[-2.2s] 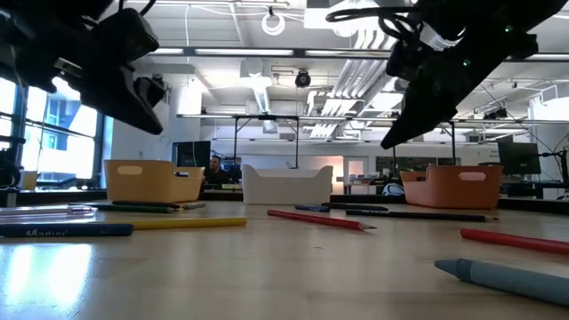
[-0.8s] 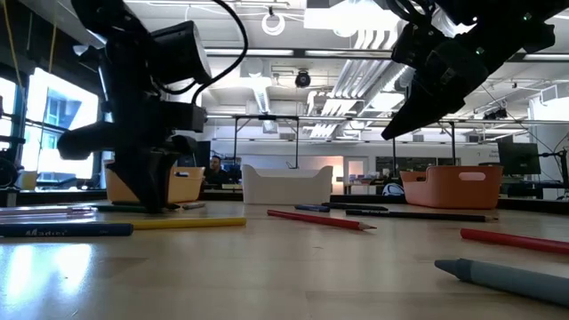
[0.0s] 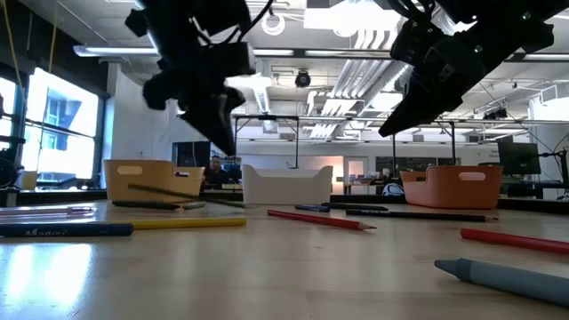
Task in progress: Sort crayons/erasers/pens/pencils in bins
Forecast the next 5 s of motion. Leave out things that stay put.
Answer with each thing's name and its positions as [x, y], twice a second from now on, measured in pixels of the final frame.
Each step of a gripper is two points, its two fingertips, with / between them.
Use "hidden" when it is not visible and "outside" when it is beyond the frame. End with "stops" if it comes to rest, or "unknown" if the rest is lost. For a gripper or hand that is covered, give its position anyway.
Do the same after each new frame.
green pencil: [190, 196] [197, 203] [202, 208] [206, 208] [210, 208] [214, 209] [216, 210] [231, 210] [241, 211] stops
robot's left gripper: [236, 154]/[236, 154] [230, 163]/[230, 163] [165, 186]/[163, 187] [154, 210]/[150, 212] [169, 205]/[166, 208] [155, 217]/[153, 218] [157, 217]/[157, 217] [165, 216]/[165, 216] [184, 221]/[184, 221] [188, 219]/[188, 219] [191, 217]/[191, 217]
robot's right gripper: [381, 134]/[381, 134] [381, 134]/[381, 134] [381, 133]/[381, 134] [380, 131]/[380, 131] [380, 131]/[380, 131] [380, 131]/[380, 131] [369, 130]/[369, 130] [333, 155]/[334, 156] [315, 149]/[316, 152] [305, 201]/[305, 199] [308, 214]/[308, 214]

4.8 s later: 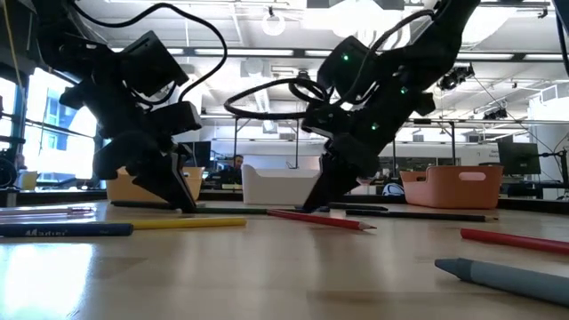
green pencil: [244, 211] [244, 211] [245, 207] [245, 206] [246, 207] [252, 198] [275, 161] [287, 165] [293, 169] [292, 172] hidden
robot's left gripper: [190, 218]/[190, 218] [193, 213]/[191, 214] [186, 190]/[181, 194] [198, 202]/[192, 209] [195, 211]/[194, 211] [203, 200]/[203, 200] [240, 151]/[240, 151] [265, 150]/[265, 150] [261, 167]/[261, 167] [257, 168]/[258, 169] [258, 130]/[260, 131]
robot's right gripper: [306, 212]/[306, 211] [310, 218]/[310, 218] [306, 216]/[306, 216] [305, 215]/[305, 215] [304, 215]/[304, 215] [304, 196]/[305, 195] [342, 142]/[342, 141] [345, 139]/[345, 139] [346, 140]/[346, 140] [347, 141]/[347, 141] [330, 139]/[330, 139]

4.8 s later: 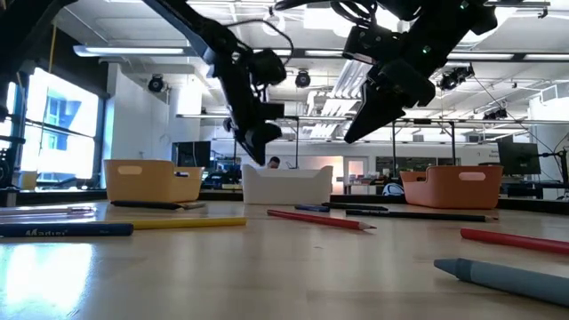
blue crayon: [312, 208] [312, 208] [312, 208] [312, 208] [303, 199] [293, 189] [261, 129] [251, 88] [248, 65] [248, 58] [246, 57]
robot's left gripper: [256, 156]/[259, 158] [250, 111]/[250, 111] [224, 83]/[224, 83] [222, 91]/[222, 91] [221, 94]/[221, 94] [221, 96]/[222, 92] [220, 99]/[223, 89] [223, 77]/[224, 63] [235, 56]/[234, 43] [245, 43]/[244, 34] [244, 35]/[244, 35]
robot's right gripper: [347, 141]/[347, 141] [343, 161]/[343, 161] [339, 156]/[342, 156] [314, 198]/[322, 196] [318, 210]/[320, 210] [302, 197]/[303, 197] [260, 126]/[261, 127] [252, 87]/[253, 88] [251, 64]/[252, 65] [249, 59]/[249, 60] [246, 55]/[252, 61]

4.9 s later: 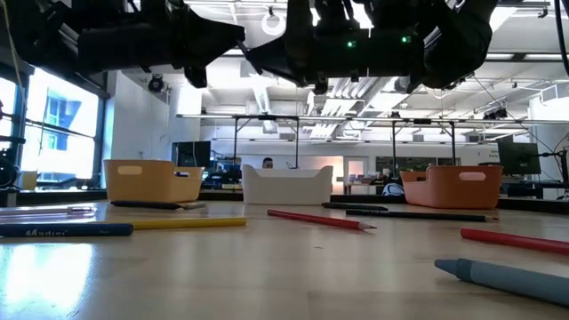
blue crayon: [248, 56] [238, 60] [192, 114] [172, 145] [170, 156] hidden hidden hidden hidden hidden hidden
yellow plastic bin: [153, 180] [153, 180] [153, 180] [153, 180] [153, 180] [147, 179] [139, 178] [139, 179] [138, 180] [143, 180] [148, 180]
robot's left gripper: [245, 35]/[244, 34] [233, 37]/[233, 37] [189, 103]/[189, 103] [181, 150]/[181, 151] [173, 155]/[173, 156] [162, 175]/[162, 175] [164, 173]/[168, 176] [168, 160]/[169, 162] [159, 165]/[159, 165] [174, 177]/[174, 177] [198, 167]/[198, 167]
robot's right gripper: [246, 56]/[250, 60] [249, 66]/[263, 73] [279, 120]/[281, 119] [290, 135]/[290, 135] [285, 117]/[285, 117] [284, 116]/[284, 116] [283, 112]/[283, 112] [281, 110]/[281, 110] stops

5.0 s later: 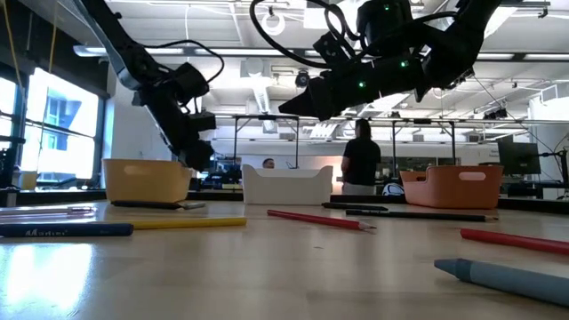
red pencil: [544, 244] [544, 244] [544, 244] [544, 244] [544, 244] [544, 244] [544, 244] [544, 244] [544, 244] [544, 244] [565, 238]
robot's left gripper: [198, 167]/[198, 167] [172, 165]/[172, 165] [193, 175]/[193, 175] [194, 139]/[194, 139] [209, 87]/[209, 87] [199, 74]/[199, 74] [196, 69]/[196, 69] [196, 70]/[196, 70] [196, 72]/[196, 72] stops
robot's right gripper: [279, 109]/[279, 109] [279, 109]/[279, 109] [277, 107]/[277, 107] [280, 107]/[280, 107] [292, 97]/[292, 97] [350, 148]/[350, 148] [452, 127]/[452, 127] [515, 148]/[515, 148] outside outside outside

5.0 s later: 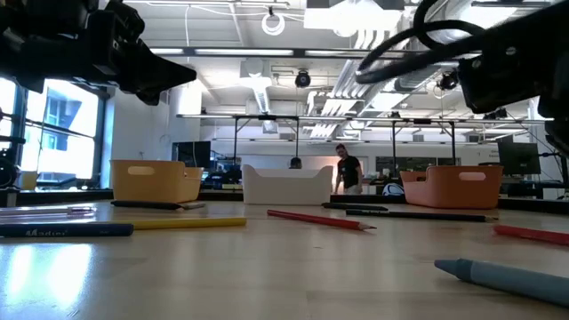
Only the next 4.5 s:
red pencil: [565, 238] [551, 234] [542, 227] [545, 225] [548, 223] [549, 223] [529, 207] [443, 149] [335, 114] [295, 138]
robot's right gripper: outside [553, 239]/[550, 236] [446, 142]/[446, 141] [521, 182]/[518, 179] [548, 206]/[548, 207] [549, 236]/[548, 232] [530, 215]/[530, 215] [433, 146]/[433, 147] [313, 99]/[314, 99] [285, 131]/[286, 131]

